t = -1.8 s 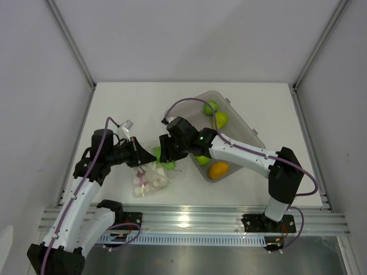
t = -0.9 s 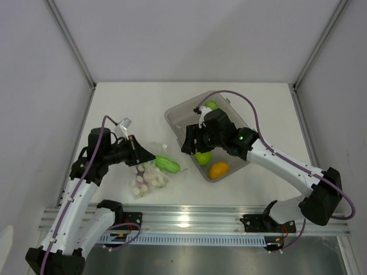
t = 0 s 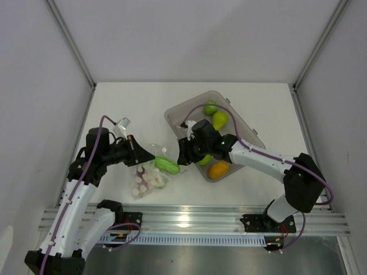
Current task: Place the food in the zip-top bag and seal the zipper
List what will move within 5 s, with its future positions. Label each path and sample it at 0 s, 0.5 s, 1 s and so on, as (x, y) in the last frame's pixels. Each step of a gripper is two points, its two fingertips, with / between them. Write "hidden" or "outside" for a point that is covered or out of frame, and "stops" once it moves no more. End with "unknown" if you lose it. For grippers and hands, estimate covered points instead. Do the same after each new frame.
clear zip-top bag: (151, 170) (152, 171) (166, 156) (167, 154) (163, 152) stops
green cucumber: (167, 166) (167, 164) (166, 149) (160, 151) (152, 150) stops
white cauliflower: (154, 178) (155, 178) (171, 167) (172, 165) (166, 163) stops
purple vegetable: (141, 178) (143, 181) (167, 155) (167, 152) (159, 150) stops
robot's left gripper: (154, 157)/(154, 157) (154, 157)/(154, 157) (153, 156)/(153, 156) (153, 158)/(153, 158) (149, 151)/(149, 151) (151, 155)/(151, 155) stops
robot's right gripper: (178, 163)/(185, 159) (181, 166)/(182, 165) (174, 148)/(174, 148) (176, 152)/(176, 152) (176, 144)/(176, 144) (173, 144)/(181, 141) (183, 132)/(201, 127) (219, 131)/(239, 136) (216, 152)/(235, 156) (209, 163)/(228, 164) (208, 170)/(227, 168)

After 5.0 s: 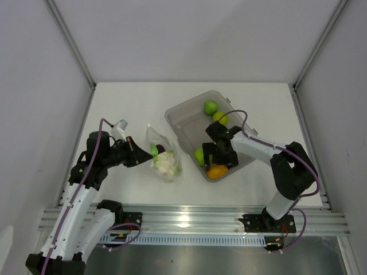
orange mango: (217, 171) (217, 172) (218, 172) (220, 161) (210, 145) (190, 147) (164, 156) (162, 155) (167, 159) (173, 166) (173, 168)
robot's right gripper: (208, 169)/(227, 168) (208, 174)/(227, 171) (210, 173)/(228, 170) (212, 161)/(230, 160) (204, 139)/(224, 137) (178, 149)/(195, 141) (153, 157)/(170, 146) (153, 157)/(171, 147) (153, 154)/(172, 145) (169, 129)/(189, 125) (202, 126)/(221, 129)

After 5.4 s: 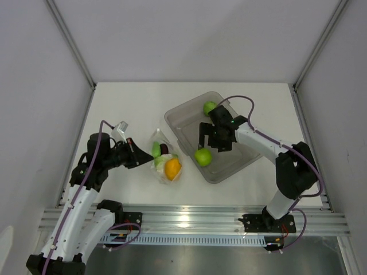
orange mango: (173, 169) (173, 171) (171, 174) (169, 177) (168, 178) (168, 178) (170, 176) stops
green apple: (203, 157) (201, 159) (205, 150) (206, 142) (186, 152) (169, 168) (162, 167) (160, 164) (159, 164) (159, 164) (158, 161)
robot's right gripper: (199, 149)/(217, 151) (191, 156)/(209, 158) (192, 156)/(208, 158) (198, 138)/(215, 141) (174, 149)/(189, 142) (156, 176)/(169, 162) (154, 173)/(169, 157) (158, 157)/(177, 143) (180, 169)/(192, 163) (174, 168)/(182, 165) (175, 163)/(175, 163)

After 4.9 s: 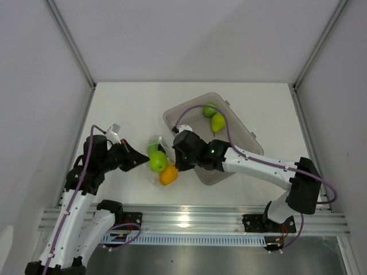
green cucumber: (153, 150) (156, 156) (148, 157) (150, 154) (153, 154) (154, 154) stops
orange mango: (169, 175) (162, 171) (164, 170) (168, 167) (172, 169) (174, 170) stops
green apple: (158, 162) (161, 152) (154, 154) (158, 150) (161, 150) (162, 151) stops
white cauliflower: hidden (174, 171) (155, 178) (157, 174) (160, 173) stops
robot's left gripper: (148, 158)/(148, 158) (146, 158)/(146, 158) (143, 152)/(143, 152) (144, 152)/(144, 152) (150, 160)/(150, 160) (152, 163)/(152, 163) stops
robot's right gripper: (176, 166)/(176, 166) (168, 146)/(168, 146) (169, 156)/(169, 156) (173, 155)/(173, 155) (176, 158)/(176, 158) (169, 157)/(184, 154) (184, 128)/(206, 128) (221, 96)/(236, 107) (211, 103)/(225, 111) (212, 116)/(229, 122) (210, 119)/(227, 123)

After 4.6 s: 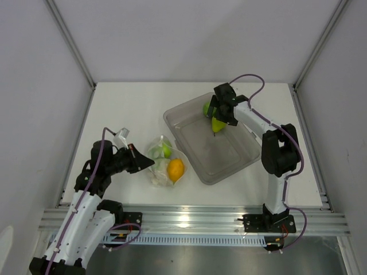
yellow-green pear: (219, 123) (218, 123) (217, 123) (215, 124) (211, 124) (208, 128) (196, 136) (177, 148) (168, 160) (166, 163) (167, 163)
robot's right gripper: (211, 118)/(229, 123) (211, 119)/(228, 124) (212, 124)/(227, 128) (211, 125)/(223, 127) (206, 127)/(219, 128) (202, 131)/(217, 132) (190, 136)/(206, 135) (168, 153)/(184, 149) (161, 166)/(176, 159) (160, 170)/(179, 160) (162, 158)/(183, 150)

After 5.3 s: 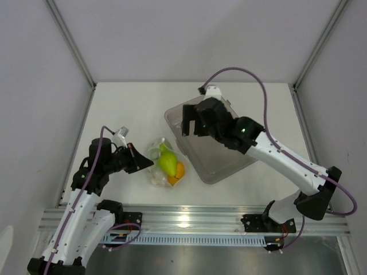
round bumpy green fruit: hidden (211, 109) (211, 109) (211, 109) (210, 109) (208, 110) hidden hidden hidden hidden (167, 178)
robot's right gripper: (181, 126)/(204, 124) (211, 93)/(231, 98) (203, 104)/(220, 108) (202, 107)/(218, 113) (202, 108)/(217, 114) (203, 109)/(215, 112) (201, 114)/(214, 117) (177, 139)/(193, 137) (160, 168)/(176, 161) (155, 168)/(171, 161) (154, 168)/(175, 160)

